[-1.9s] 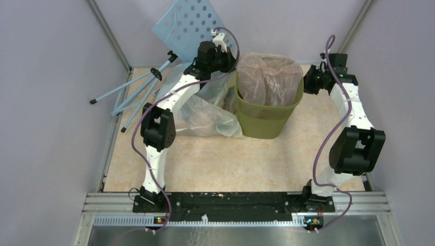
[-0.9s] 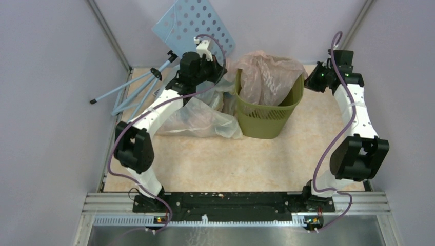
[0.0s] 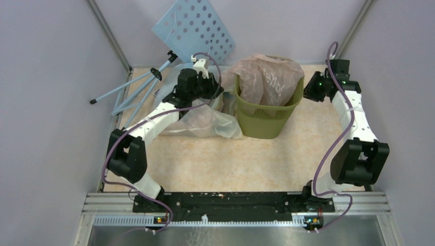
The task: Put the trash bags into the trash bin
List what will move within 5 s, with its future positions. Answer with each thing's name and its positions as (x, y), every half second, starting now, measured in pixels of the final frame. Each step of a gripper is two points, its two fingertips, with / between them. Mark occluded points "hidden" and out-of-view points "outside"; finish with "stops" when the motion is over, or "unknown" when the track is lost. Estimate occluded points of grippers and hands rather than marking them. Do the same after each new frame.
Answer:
robot's left gripper: (219, 88)/(223, 89) (202, 81)/(217, 81) (225, 47)/(235, 51) (238, 44)/(245, 48) (240, 50)/(247, 53) (241, 51)/(247, 54) (240, 53)/(247, 55) (240, 55)/(247, 57) (240, 56)/(247, 58) (239, 57)/(246, 58) (224, 53)/(233, 53)
robot's right gripper: (301, 94)/(304, 96) (314, 73)/(326, 78) (286, 58)/(292, 56) (270, 57)/(276, 52) (262, 61)/(266, 57) (260, 63)/(261, 63) (263, 75)/(263, 75) (259, 97)/(259, 97) (255, 105)/(255, 105) (252, 112)/(253, 112) (252, 119)/(254, 116)

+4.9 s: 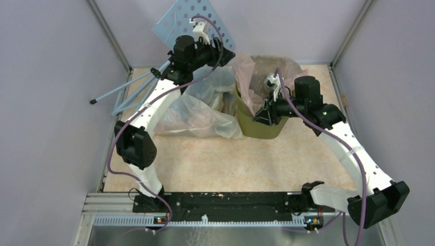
robot's left gripper: (225, 53)/(234, 54) (229, 46)/(239, 46) (236, 55)/(242, 55) (225, 59)/(225, 59) (215, 73)/(215, 73) (222, 79)/(222, 79) (230, 82)/(230, 82) (231, 84)/(231, 84) (231, 84)/(231, 84) (232, 87)/(232, 87) (237, 91)/(237, 91)
robot's right gripper: (252, 119)/(254, 116) (252, 119)/(254, 115) (252, 119)/(254, 115) (252, 118)/(254, 115) (252, 118)/(253, 116) (251, 119)/(254, 116) (260, 105)/(269, 101) (301, 74)/(314, 80) (302, 71)/(309, 77) (309, 89)/(309, 89) (300, 108)/(300, 108)

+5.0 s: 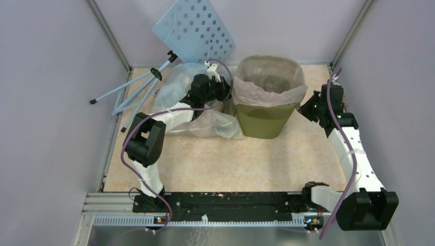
robot's left gripper: (237, 91)/(237, 91) (237, 95)/(237, 95) (238, 97)/(238, 97) (234, 97)/(236, 97) (215, 89)/(226, 88) (223, 107)/(232, 106) (230, 109)/(237, 105) (227, 110)/(231, 102) (233, 105)/(233, 104) (233, 112)/(233, 112) (233, 114)/(233, 114)
robot's right gripper: (299, 109)/(299, 109) (296, 114)/(296, 114) (294, 114)/(294, 114) (298, 112)/(303, 116) (313, 89)/(323, 92) (282, 74)/(282, 74) (262, 93)/(262, 93) (260, 98)/(260, 98) (260, 104)/(260, 104) (260, 109)/(260, 109) (259, 119)/(259, 119)

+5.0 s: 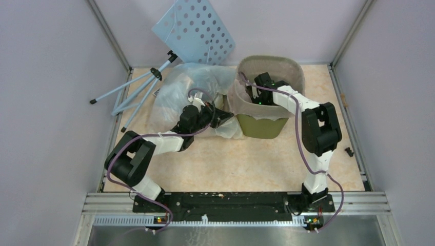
robot's left gripper: (233, 114)/(233, 114) (232, 114)/(232, 114) (232, 111)/(232, 111) (225, 109)/(226, 108) (207, 110)/(215, 109) (199, 111)/(211, 113) (190, 121)/(206, 122) (184, 129)/(201, 129) (204, 111)/(219, 112) (225, 96)/(236, 96) (228, 99)/(238, 98)
robot's right gripper: (259, 119)/(259, 119) (257, 121)/(257, 121) (258, 111)/(259, 111) (256, 90)/(264, 86) (258, 97)/(268, 87) (272, 124)/(285, 114) (274, 135)/(287, 133) (292, 127)/(308, 134) (318, 106)/(329, 116) (303, 105)/(306, 107) (298, 107)/(300, 109)

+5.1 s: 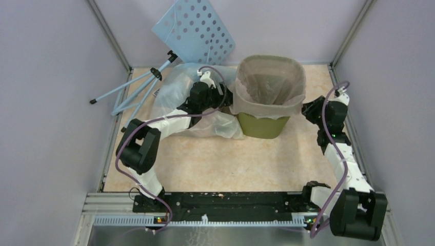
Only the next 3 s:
robot's left gripper: (225, 98)/(237, 97) (186, 102)/(203, 100) (170, 131)/(187, 129) (167, 124)/(185, 122) (157, 116)/(176, 115) (160, 118)/(178, 120) (160, 117)/(178, 118)
robot's right gripper: (303, 105)/(307, 108) (305, 120)/(317, 127) (304, 119)/(317, 123) (297, 122)/(311, 124) (292, 118)/(310, 119) stops

